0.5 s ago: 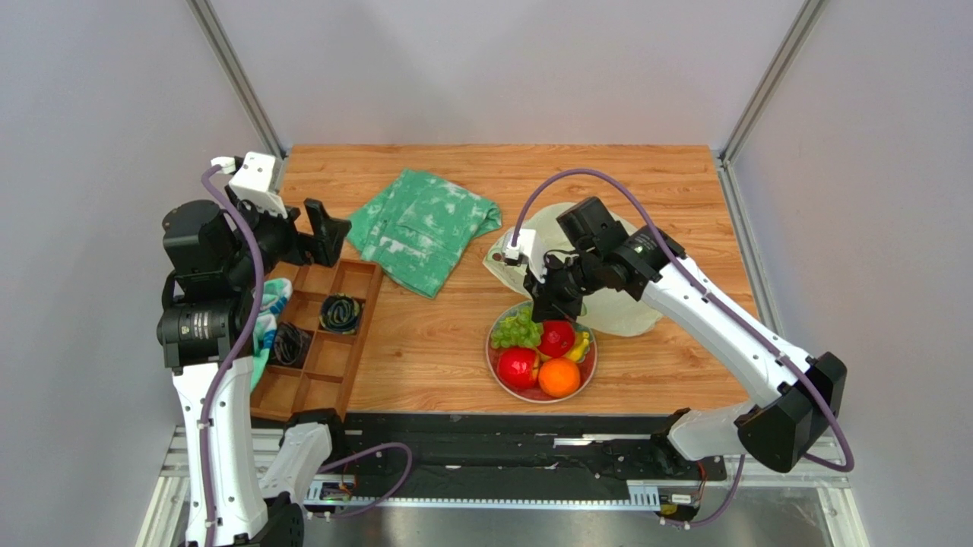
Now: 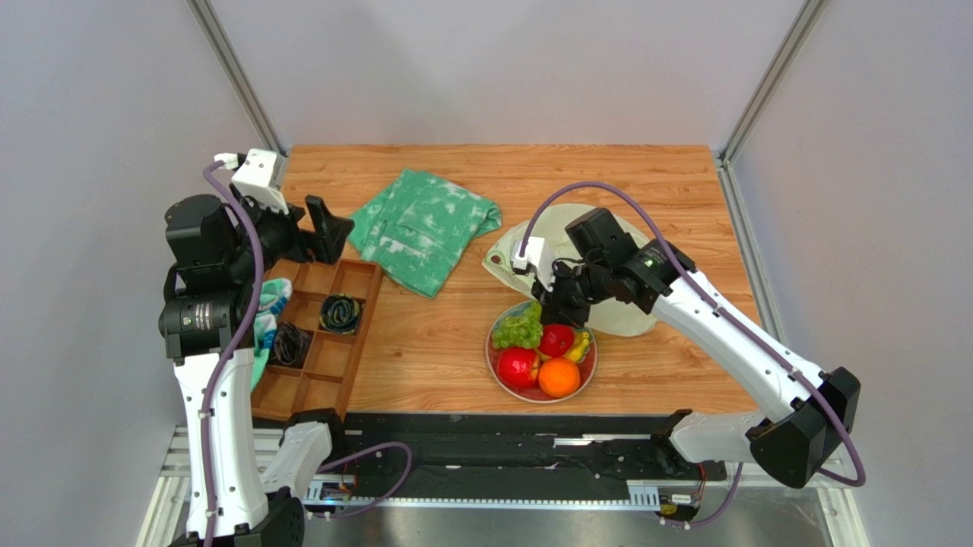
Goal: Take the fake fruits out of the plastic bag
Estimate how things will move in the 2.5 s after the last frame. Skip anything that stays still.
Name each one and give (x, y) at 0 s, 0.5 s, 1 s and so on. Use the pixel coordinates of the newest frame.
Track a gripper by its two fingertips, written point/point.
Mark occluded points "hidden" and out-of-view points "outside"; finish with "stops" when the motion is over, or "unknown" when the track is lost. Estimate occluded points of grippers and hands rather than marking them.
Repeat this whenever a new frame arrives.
pale plastic bag: (585, 270) (587, 269) (589, 267) (606, 225) (639, 158) (645, 167)
yellow banana: (569, 346) (549, 342) stops
robot's left gripper: (303, 210)/(350, 220) (307, 210)/(353, 220) (317, 216)/(360, 224) (322, 213)/(363, 219) (332, 220)/(371, 228) (365, 234)/(400, 248)
robot's right gripper: (542, 322)/(542, 321) (555, 344)/(563, 310) (570, 339)/(583, 295) (612, 249)/(639, 221) (595, 216)/(638, 190) (587, 243)/(633, 229)

